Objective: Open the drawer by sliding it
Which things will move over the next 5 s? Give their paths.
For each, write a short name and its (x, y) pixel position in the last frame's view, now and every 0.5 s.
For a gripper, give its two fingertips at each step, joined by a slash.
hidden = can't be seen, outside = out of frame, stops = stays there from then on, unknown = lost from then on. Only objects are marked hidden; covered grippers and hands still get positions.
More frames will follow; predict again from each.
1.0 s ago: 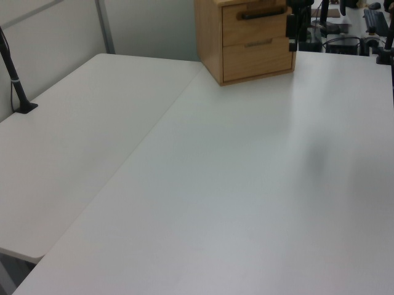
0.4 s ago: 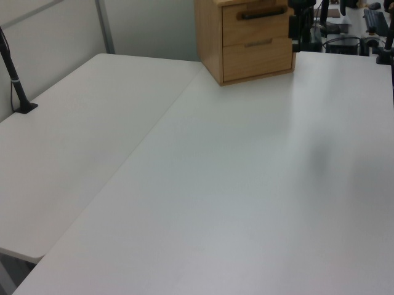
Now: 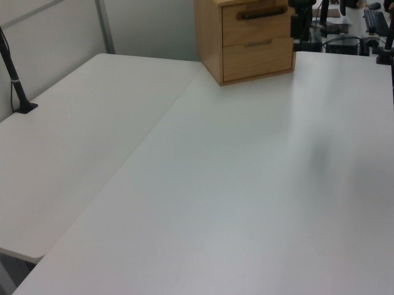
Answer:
wooden drawer with black handle: (257, 21) (257, 21) (257, 21) (257, 21) (257, 21) (257, 21) (259, 23) (266, 28) (275, 33) stops
gripper: (305, 42)/(298, 52) (284, 13)/(281, 27) (267, 0)/(268, 20) (261, 5)/(262, 25) (263, 12)/(263, 20) (261, 15)/(261, 20) (260, 17)/(261, 21) (270, 23)/(271, 27) (281, 25)/(282, 28) (285, 31)/(287, 34) (300, 32)/(301, 39)

